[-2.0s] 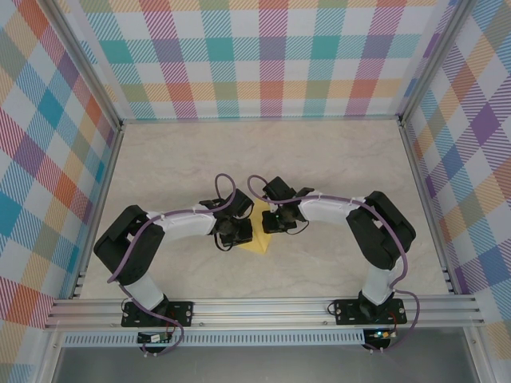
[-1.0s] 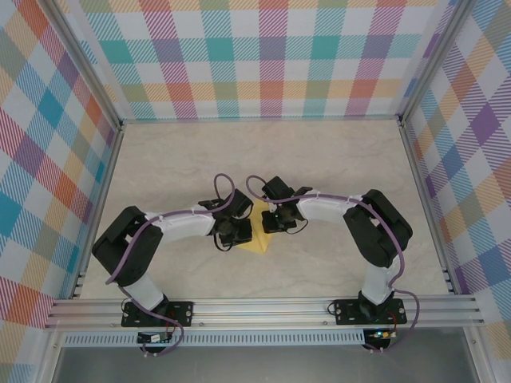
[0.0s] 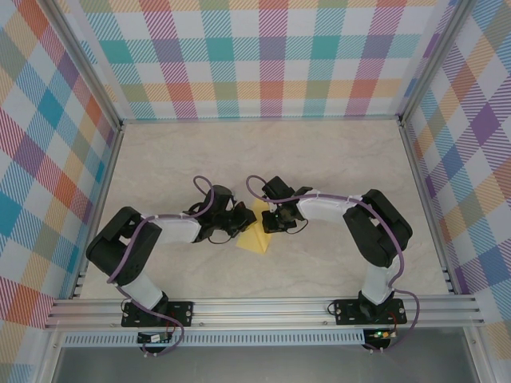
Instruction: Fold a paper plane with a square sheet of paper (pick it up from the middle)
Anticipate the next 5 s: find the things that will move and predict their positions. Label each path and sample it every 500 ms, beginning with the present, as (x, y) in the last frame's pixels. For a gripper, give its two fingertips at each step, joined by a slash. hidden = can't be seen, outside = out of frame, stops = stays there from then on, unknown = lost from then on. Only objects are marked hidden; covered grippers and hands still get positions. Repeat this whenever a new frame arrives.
robot's right gripper: (267, 229)/(269, 229) (267, 229)/(269, 229) (264, 223)/(276, 222) (255, 232)/(256, 232) (253, 240)/(255, 240) (255, 243)/(257, 243) (258, 245)/(260, 245) (261, 246)/(264, 246) (253, 243)/(255, 243) (256, 248)/(259, 248) (260, 251)/(263, 252)

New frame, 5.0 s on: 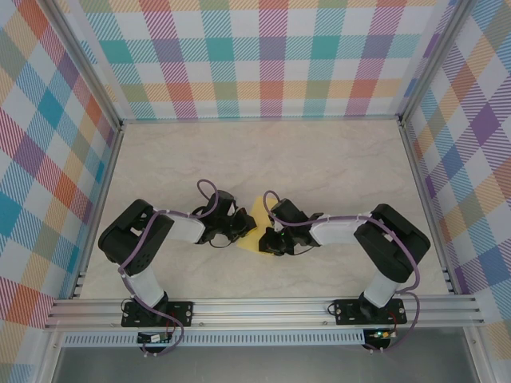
robot's left gripper: (256, 226)/(256, 226) (256, 226)/(256, 226) (256, 227)/(256, 227) (256, 226)/(256, 226) (256, 224)/(256, 224) (254, 221)/(254, 221) (246, 210)/(246, 210) (255, 214)/(255, 214) (256, 223)/(256, 223) stops
robot's right gripper: (260, 251)/(262, 252) (266, 256)/(269, 257) (254, 244)/(257, 245) (259, 249)/(260, 249) (262, 248)/(262, 248) (263, 248)/(263, 248) (263, 249)/(263, 249) (263, 248)/(264, 249) (261, 246)/(263, 247) (253, 237)/(255, 238) (256, 240)/(259, 241)

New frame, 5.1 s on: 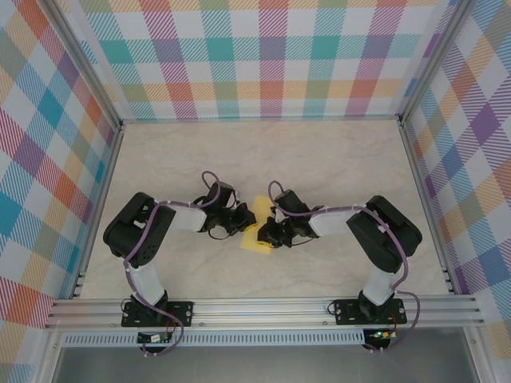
robot's left gripper: (256, 223)/(256, 223) (256, 223)/(256, 223) (256, 223)/(256, 223) (256, 223)/(256, 223) (255, 225)/(255, 225) (248, 227)/(250, 226) (253, 224)/(254, 224) (254, 227)/(254, 227) (253, 226)/(253, 225) (251, 225)/(252, 225) (239, 219)/(241, 218)
robot's right gripper: (257, 241)/(260, 243) (267, 252)/(270, 253) (255, 232)/(257, 234) (260, 245)/(263, 246) (277, 243)/(284, 247) (269, 226)/(277, 231) (266, 228)/(274, 233) (263, 225)/(272, 232) (263, 226)/(271, 232) (262, 228)/(268, 232) (263, 230)/(265, 231)

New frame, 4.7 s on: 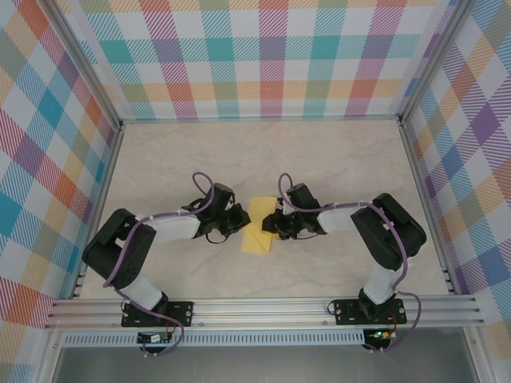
yellow paper sheet: (259, 225) (277, 222) (295, 219) (284, 223) (271, 224) (260, 224) (258, 223) stops
robot's left gripper: (248, 222)/(249, 222) (225, 215)/(227, 214) (186, 221)/(190, 217) (163, 231)/(168, 226) (186, 230)/(193, 225) (210, 228)/(216, 224) (225, 225)/(230, 222) (246, 215)/(248, 214) stops
robot's right gripper: (261, 230)/(266, 233) (269, 218)/(270, 218) (292, 207)/(294, 206) (249, 231)/(258, 229) (257, 225)/(262, 226) (248, 234)/(251, 235) (247, 229)/(253, 232) (271, 232)/(280, 237) (268, 231)/(277, 236) (266, 231)/(275, 236) (262, 229)/(271, 235)

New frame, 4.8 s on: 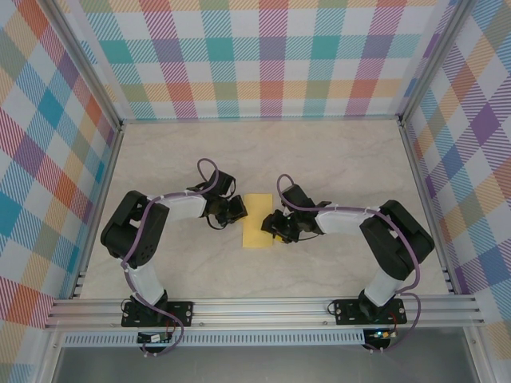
robot's left gripper: (244, 216)/(244, 215) (244, 216)/(245, 216) (240, 219)/(243, 218) (235, 217)/(247, 216) (248, 242)/(263, 251) (259, 238)/(272, 249) (260, 237)/(260, 237) (258, 237)/(266, 244) (260, 236)/(268, 243) (262, 235)/(262, 235) (258, 232)/(258, 232)
robot's right gripper: (263, 231)/(272, 236) (262, 223)/(271, 229) (265, 222)/(269, 225) (263, 222)/(266, 224) (263, 223)/(266, 225) (263, 222)/(266, 224) (263, 222)/(266, 224) (264, 222)/(266, 224) (263, 222)/(266, 224) (264, 221)/(268, 224) (276, 212)/(282, 216)

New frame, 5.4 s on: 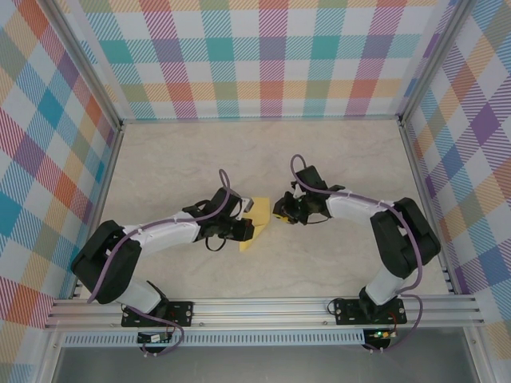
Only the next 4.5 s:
robot's right gripper: (274, 214)/(277, 216) (259, 206)/(262, 207) (261, 211)/(263, 212) (261, 210)/(263, 211) (254, 208)/(257, 209) (250, 211)/(253, 212) (249, 216)/(252, 216) (251, 208)/(256, 209) (257, 212)/(261, 213) (258, 214)/(261, 214)

